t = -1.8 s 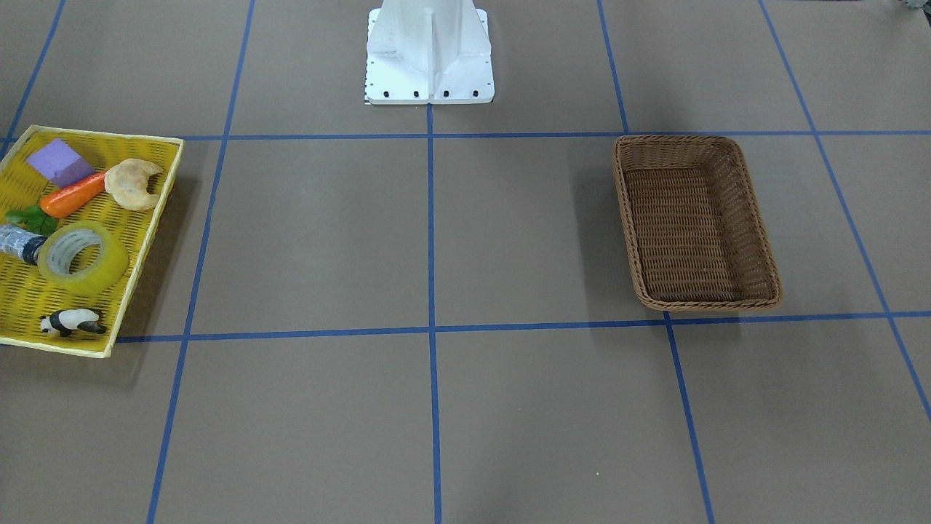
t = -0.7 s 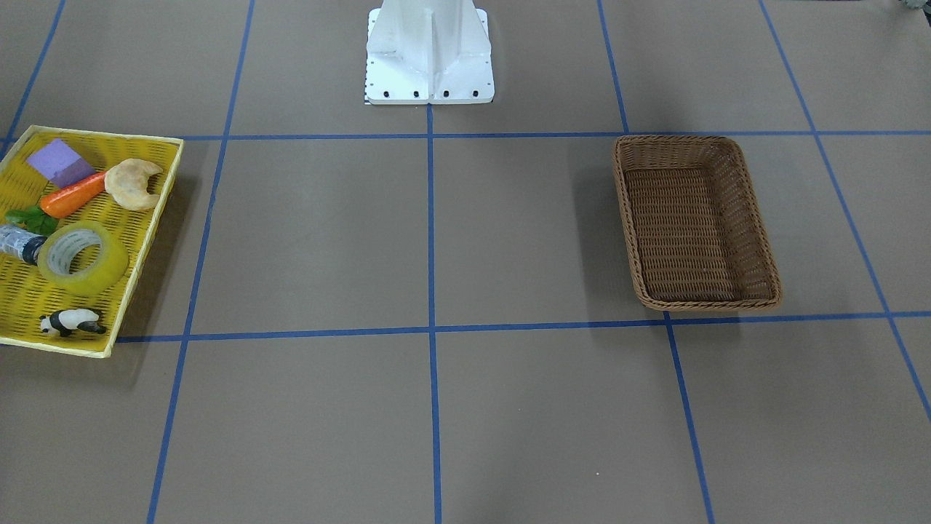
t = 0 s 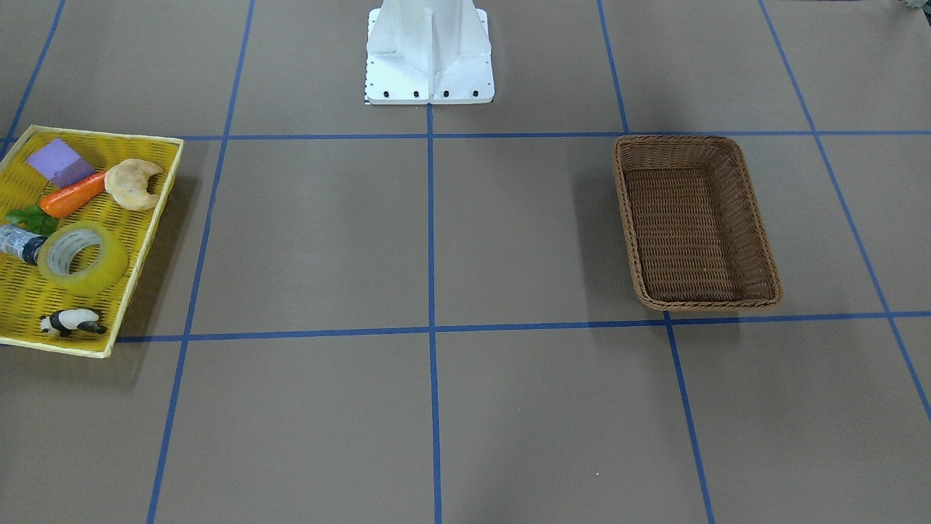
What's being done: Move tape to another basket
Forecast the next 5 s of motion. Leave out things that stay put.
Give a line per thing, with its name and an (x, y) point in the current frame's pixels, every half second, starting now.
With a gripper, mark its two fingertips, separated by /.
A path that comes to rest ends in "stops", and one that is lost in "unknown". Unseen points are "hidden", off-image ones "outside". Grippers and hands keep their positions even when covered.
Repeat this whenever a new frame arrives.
yellow tape roll: (81, 258) (81, 258) (81, 258) (81, 258) (81, 258) (81, 258) (81, 258) (81, 258) (81, 254) (81, 249) (102, 250)
robot's right gripper: outside outside outside outside (9, 245)/outside (52, 246)/(2, 284) (80, 245)/(34, 282) (87, 246)/(43, 282) (80, 255)/(46, 281) (74, 263)/(63, 271) (62, 254)/(51, 263)

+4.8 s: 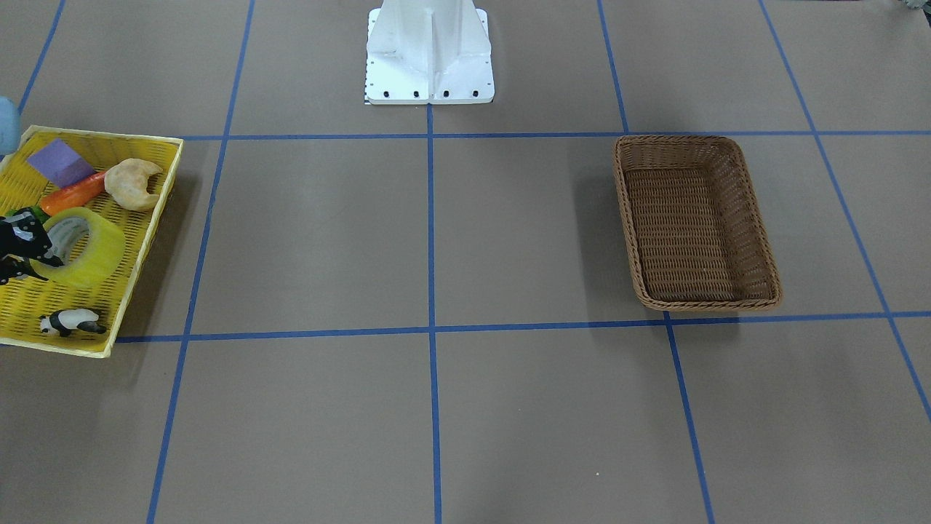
yellow tape roll: (81, 246) (142, 257) (203, 268) (269, 263) (339, 239) (387, 204) (425, 164) (440, 127) (448, 91) (455, 54) (454, 39)
robot's left gripper: outside outside outside outside outside (865, 288)/(855, 275) (734, 259)/(737, 247) (619, 215)/(614, 202) (575, 170)/(572, 155) (544, 119)/(540, 92) (520, 75)/(514, 41)
robot's right gripper: (64, 257)/(54, 266) (85, 259)/(73, 268) (159, 277)/(146, 284) (251, 280)/(238, 286) (320, 254)/(310, 260) (375, 214)/(367, 220) (411, 179)/(404, 187) (432, 158)/(425, 167) (441, 119)/(434, 130) (441, 81)/(435, 94) (441, 63)/(436, 77)

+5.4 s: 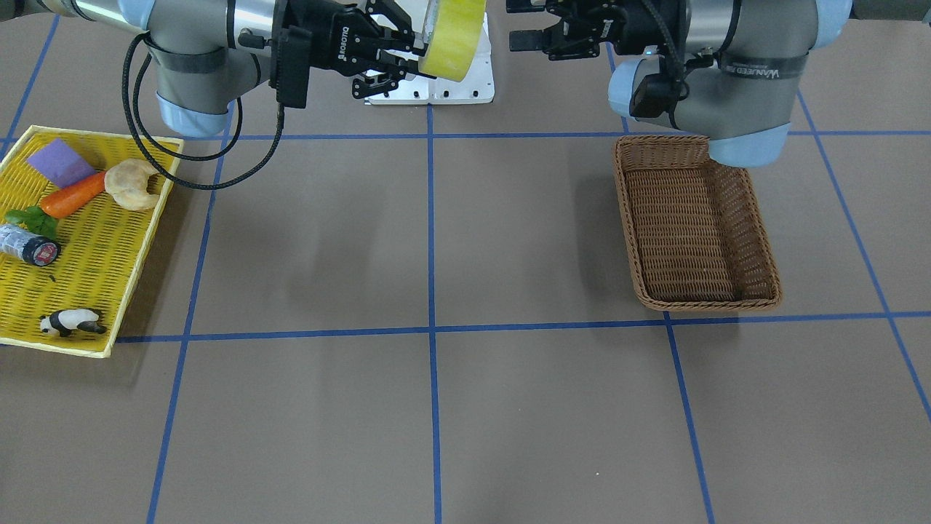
yellow tape roll: (452, 29) (451, 27) (451, 26) (451, 26) (451, 26) (451, 25) (452, 25) (457, 25) (462, 25) (467, 28) (477, 46)
robot's left gripper: (508, 42)/(505, 3) (484, 30)/outside (470, 27)/outside (463, 24)/outside (457, 23)/outside (452, 22)/outside (452, 23)/(452, 0) (449, 20)/(449, 5) (450, 13)/(450, 6) (452, 18)/(452, 11) (463, 40)/(463, 33)
robot's right gripper: (441, 57)/(436, 71) (441, 54)/(437, 69) (442, 53)/(438, 68) (442, 53)/(437, 68) (441, 52)/(437, 66) (441, 51)/(437, 66) (442, 47)/(436, 70) (440, 31)/(426, 83) (437, 26)/(424, 81) (399, 42)/(382, 104) (299, 122)/(275, 179)

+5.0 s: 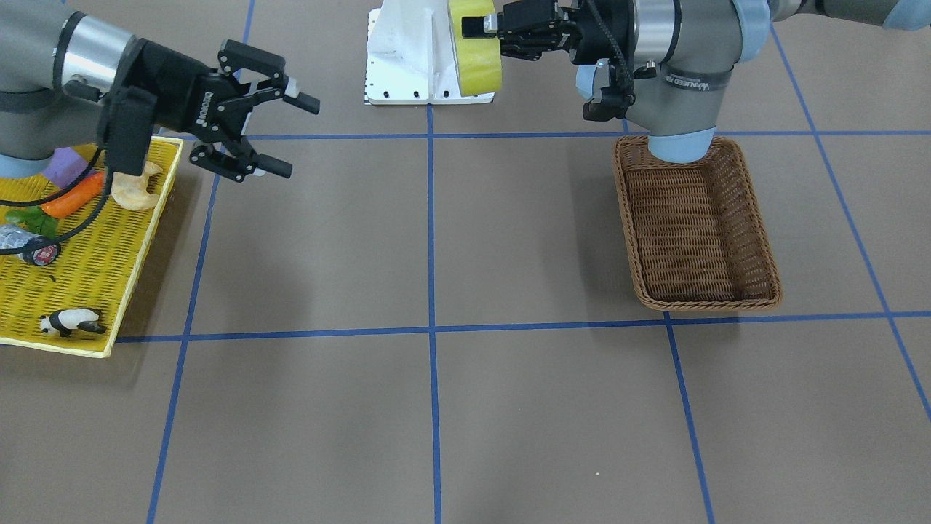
yellow tape roll: (474, 42) (526, 100) (578, 157) (636, 183) (695, 197) (755, 211) (730, 225) (714, 231) (705, 235) stops
robot's left gripper: (462, 37)/(462, 30) (480, 102)/(479, 94) (550, 164)/(545, 155) (642, 202)/(634, 195) (731, 228)/(720, 225) (734, 216)/(722, 215) (705, 220)/(694, 221) (684, 236)/(673, 237) (694, 227)/(666, 231) (773, 207)/(717, 210) outside/(890, 205)
robot's right gripper: (307, 117)/(283, 174) (158, 197)/(124, 244) (3, 254)/outside outside outside outside outside outside outside outside outside

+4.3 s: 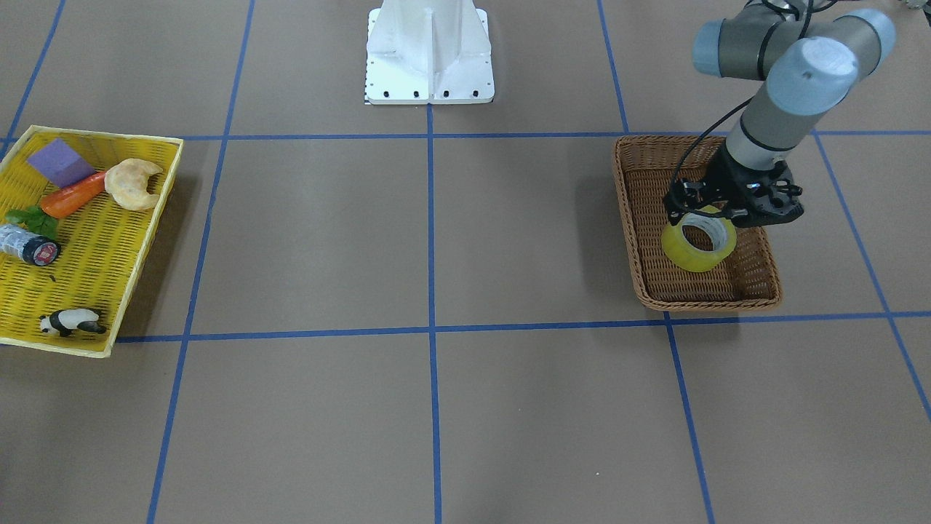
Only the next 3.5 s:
robot's left gripper: (722, 217)/(672, 222) (866, 203)/(802, 204) outside outside stops

